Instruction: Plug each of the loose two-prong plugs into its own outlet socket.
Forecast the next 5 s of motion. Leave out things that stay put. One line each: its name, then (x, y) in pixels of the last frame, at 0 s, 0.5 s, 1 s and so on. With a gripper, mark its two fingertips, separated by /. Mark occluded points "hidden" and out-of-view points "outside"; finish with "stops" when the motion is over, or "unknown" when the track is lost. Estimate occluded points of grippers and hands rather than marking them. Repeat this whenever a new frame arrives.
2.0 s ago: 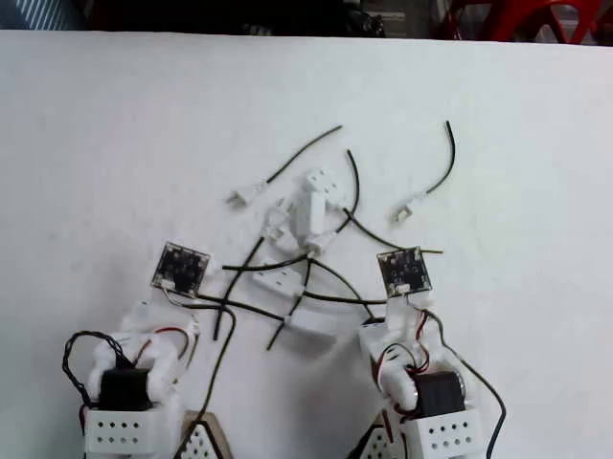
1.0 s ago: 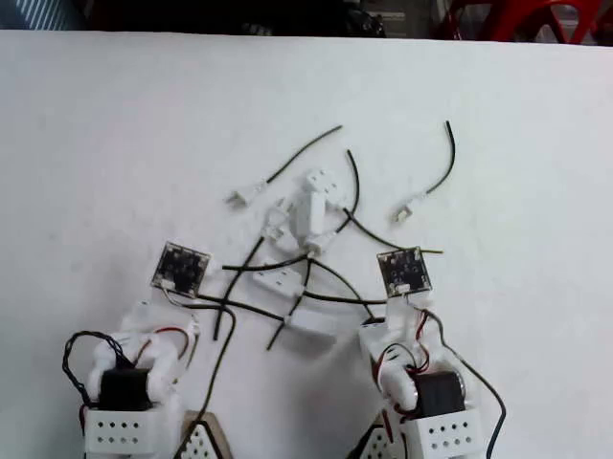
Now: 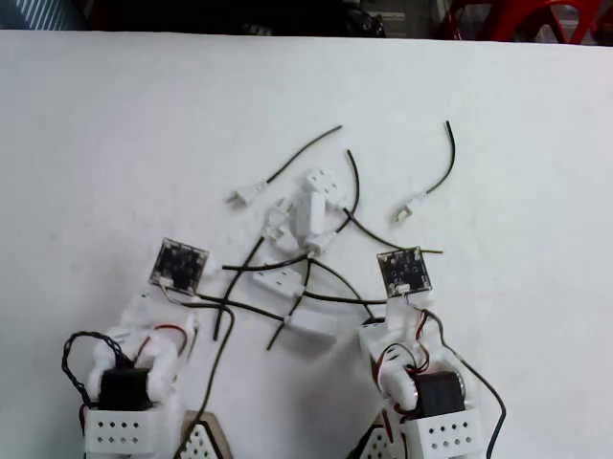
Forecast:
white two-prong plug with black cord: (322, 241) (322, 241) (322, 241) hidden hidden hidden (386, 239) (392, 251) (403, 271) (410, 287) (405, 290)
white outlet socket with black cord: (311, 215) (311, 215) (311, 215) (311, 215) (311, 215) (291, 226) (242, 252) (222, 263) stops
white outlet socket with black cord: (326, 188) (326, 188) (326, 188) (325, 188) (324, 188) (326, 185) (333, 180) (339, 183) (344, 191) (349, 198) (350, 201)
white outlet socket with black cord: (306, 220) (306, 220) (306, 220) (306, 220) (306, 220) (308, 218) (312, 212) stops
right gripper: (372, 320)/(381, 318) (374, 277)/(383, 276) (350, 238)/(363, 235) (328, 230)/(345, 224) (320, 242)/(338, 233) (331, 245)/(348, 237) (365, 241)/(382, 236) (384, 251)/(402, 247) (394, 270)/(412, 266) (401, 286)/(420, 282) (397, 289)/(416, 284)

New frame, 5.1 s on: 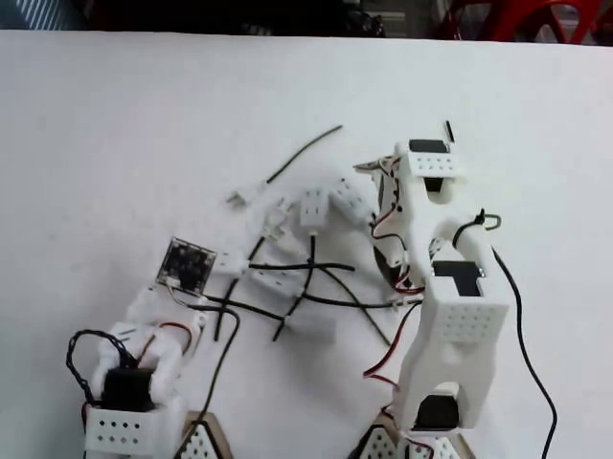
white two-prong plug with black cord: (404, 291) (403, 266) (403, 267) (403, 267) (405, 268) (407, 273) (406, 279) (409, 271) (409, 270) stops
right gripper: (397, 290)/(416, 285) (401, 251)/(423, 249) (399, 260)/(420, 257) (397, 270)/(417, 265) (400, 273)/(418, 268) (395, 277)/(417, 271) (391, 285)/(416, 277) (396, 274)/(416, 269) (398, 271)/(417, 266) stops

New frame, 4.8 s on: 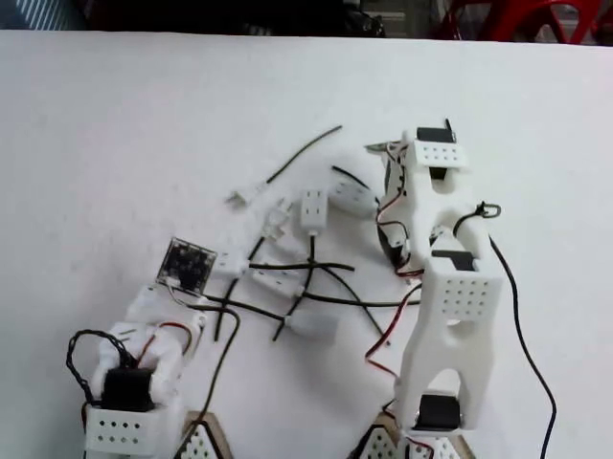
white two-prong plug with black cord: (410, 268) (413, 264) (419, 253) (446, 228) (473, 203) (410, 206) (300, 244) (249, 285) (267, 282) (289, 265) (298, 256)
white outlet socket with black cord: (353, 199) (354, 199) (356, 199) (365, 205) (374, 210) hidden hidden (377, 212) stops
left gripper: (186, 298)/(176, 296) (186, 298)/(176, 296) (185, 297)/(176, 294) (182, 292)/(172, 289) (179, 287)/(169, 284) (174, 238)/(157, 238) (176, 187)/(151, 189) (211, 195)/(182, 192) (243, 219)/(204, 206) (231, 237)/(181, 214) (221, 257)/(184, 224)
right gripper: (399, 270)/(418, 265) (402, 269)/(420, 264) (409, 259)/(426, 254) (436, 232)/(454, 230) (464, 206)/(481, 205) (399, 203)/(419, 199) (286, 236)/(307, 229) (234, 278)/(254, 269) (251, 275)/(271, 266) (273, 256)/(295, 248) (282, 246)/(306, 238)

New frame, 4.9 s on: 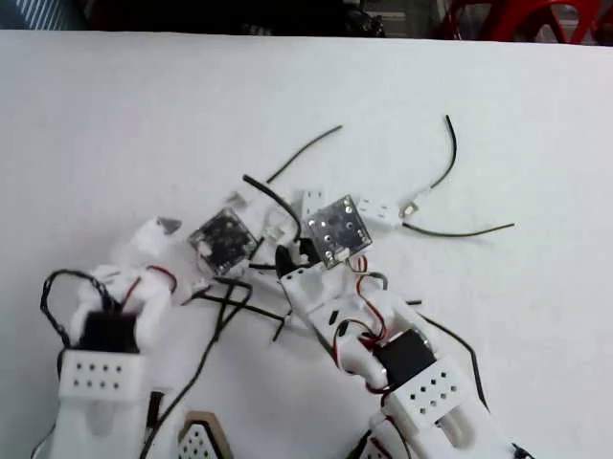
white two-prong plug with black cord: (297, 256) (303, 253) (309, 249) (310, 249) (310, 249) (310, 249) (310, 249) (310, 249) (309, 250) (297, 259) (265, 268)
white outlet socket with black cord: (222, 263) hidden hidden hidden (224, 224) (225, 224) (226, 227) (227, 233) stops
left gripper: (220, 256)/(181, 223) (226, 261)/(198, 230) (232, 267)/(215, 238) (229, 256)/(214, 230) (219, 248)/(202, 215) (219, 240)/(204, 208) (221, 244)/(207, 212) (223, 251)/(208, 219) (218, 232)/(199, 207) (158, 210)/(140, 191) (103, 256)/(86, 255)
right gripper: (281, 247)/(305, 239) (288, 243)/(311, 236) (295, 239)/(317, 233) (296, 238)/(318, 232) (296, 238)/(318, 232) (296, 238)/(318, 232) (296, 238)/(318, 232) (296, 238)/(318, 232) (295, 240)/(317, 234) (283, 251)/(305, 243) (250, 260)/(273, 251)

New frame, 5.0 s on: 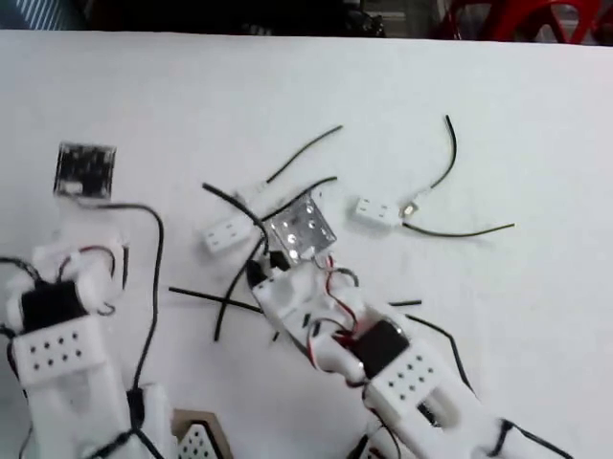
white two-prong plug with black cord: (265, 268) (217, 254) (217, 235) (215, 231) (218, 229) (222, 228) (218, 223) (220, 223) (224, 226) (228, 225) (232, 224)
left gripper: (103, 256)/(86, 255) (94, 282)/(80, 283) stops
right gripper: (250, 260)/(273, 251) (204, 249)/(224, 240) (204, 230)/(223, 223) (201, 228)/(220, 220) (204, 226)/(223, 219) (209, 225)/(228, 218) (206, 223)/(225, 216) (208, 224)/(227, 216) (214, 227)/(232, 219) (218, 229)/(236, 219) (222, 231)/(240, 219)

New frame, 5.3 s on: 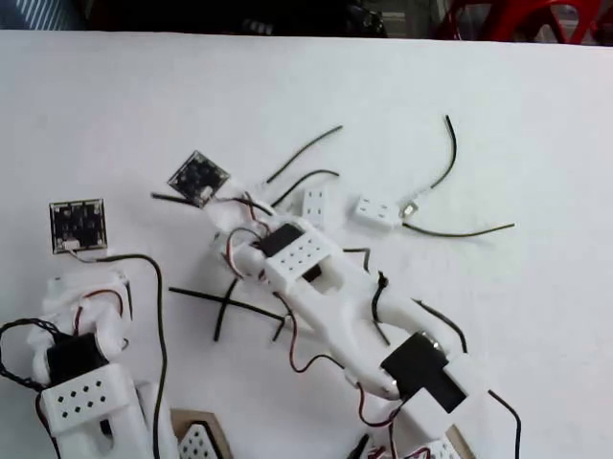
white two-prong plug with black cord: (235, 224) hidden hidden hidden hidden hidden hidden hidden hidden (350, 156) (350, 156)
white outlet socket with black cord: (237, 236) hidden hidden hidden hidden hidden hidden hidden hidden (367, 144) (367, 144)
right gripper: (225, 232)/(242, 219) (230, 235)/(248, 222) (236, 238)/(253, 224) (237, 235)/(254, 222) (264, 198)/(282, 186) (333, 134)/(352, 125) (346, 140)/(368, 134) (302, 148)/(328, 143) (272, 172)/(297, 165) (241, 196)/(265, 187) (235, 201)/(259, 192)

